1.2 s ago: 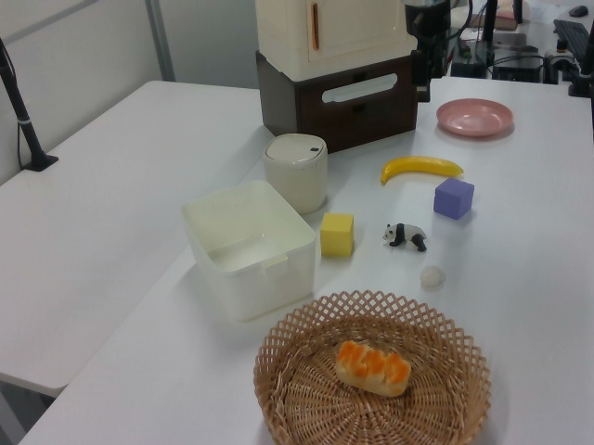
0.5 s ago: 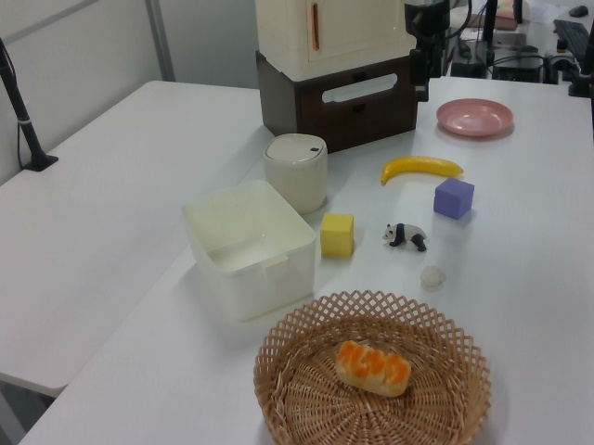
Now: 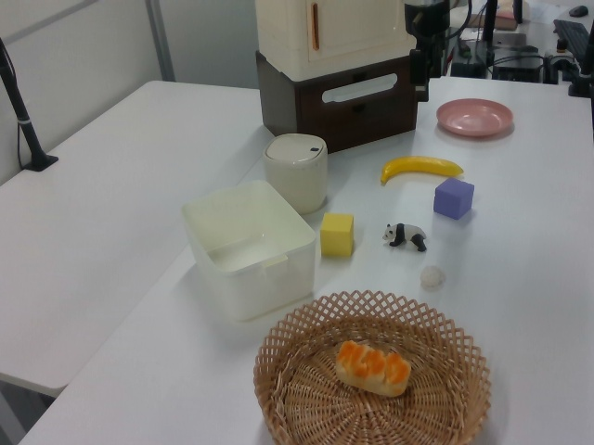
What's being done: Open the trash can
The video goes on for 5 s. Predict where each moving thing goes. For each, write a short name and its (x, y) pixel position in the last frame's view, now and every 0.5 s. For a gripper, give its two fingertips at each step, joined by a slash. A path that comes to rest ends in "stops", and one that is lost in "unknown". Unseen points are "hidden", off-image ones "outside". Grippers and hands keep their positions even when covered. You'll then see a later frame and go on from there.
cream trash can lid: (294, 147) (294, 147) (294, 147) (294, 147) (294, 147) (294, 147) (294, 148) (293, 147) (285, 138) (275, 125) (275, 125)
gripper: (435, 78)/(422, 100) (436, 89)/(423, 110) (434, 110)/(423, 131) (411, 93)/(396, 112) (346, 103)/(337, 109) (304, 125)/(300, 129) (302, 145)/(298, 148) (303, 147)/(300, 150) (312, 110)/(305, 115) (387, 92)/(370, 107) (428, 77)/(412, 94)

